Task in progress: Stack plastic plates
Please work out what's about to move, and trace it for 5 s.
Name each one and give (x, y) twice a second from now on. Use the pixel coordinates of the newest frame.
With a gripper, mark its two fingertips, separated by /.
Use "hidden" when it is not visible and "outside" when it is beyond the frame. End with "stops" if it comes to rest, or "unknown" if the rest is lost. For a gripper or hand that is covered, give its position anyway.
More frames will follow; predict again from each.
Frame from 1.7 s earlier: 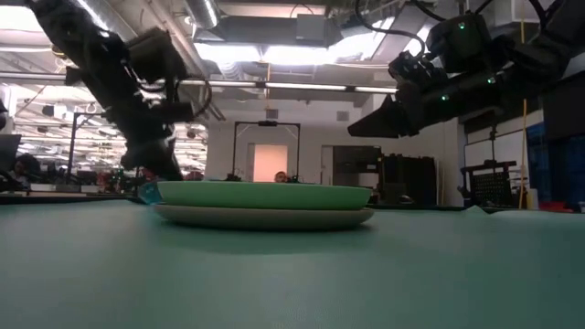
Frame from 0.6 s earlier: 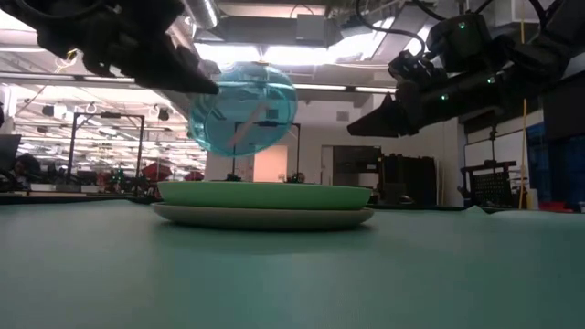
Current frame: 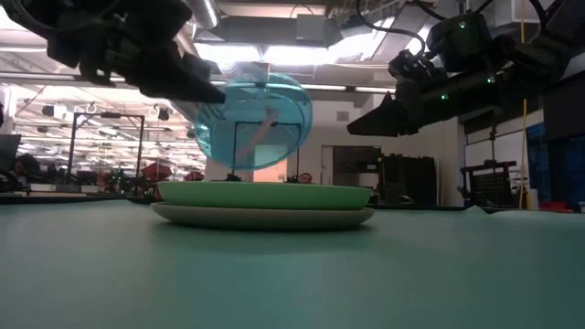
translucent blue plastic plate: (253, 121) (256, 141) (259, 161) (261, 173) hidden hidden hidden hidden hidden hidden hidden
robot's left gripper: (223, 98)/(222, 98) (226, 128)/(225, 128) (235, 155)/(233, 155) (233, 126)/(223, 125) (231, 129)/(237, 127) (236, 176)/(244, 175) (245, 205)/(253, 202) (248, 204)/(249, 204) (248, 198)/(248, 198) (247, 145)/(247, 145) (254, 124)/(254, 124)

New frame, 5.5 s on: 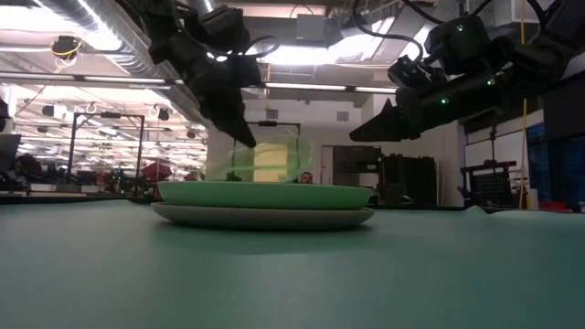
robot's left gripper: (253, 144)/(253, 144) (254, 132)/(252, 130) (248, 114)/(247, 112) (229, 104)/(228, 101) (203, 101)/(201, 98) (185, 101)/(183, 97) (178, 107)/(176, 103) (177, 105)/(175, 101) (167, 104)/(165, 100) (163, 101)/(161, 96) (162, 101)/(161, 97)
robot's right gripper: (349, 130)/(352, 132) (349, 128)/(352, 132) (351, 126)/(355, 130) (351, 126)/(356, 129) (359, 117)/(363, 121) (385, 97)/(388, 104) (410, 97)/(410, 102) (433, 105)/(433, 106) (448, 97)/(448, 97) stops

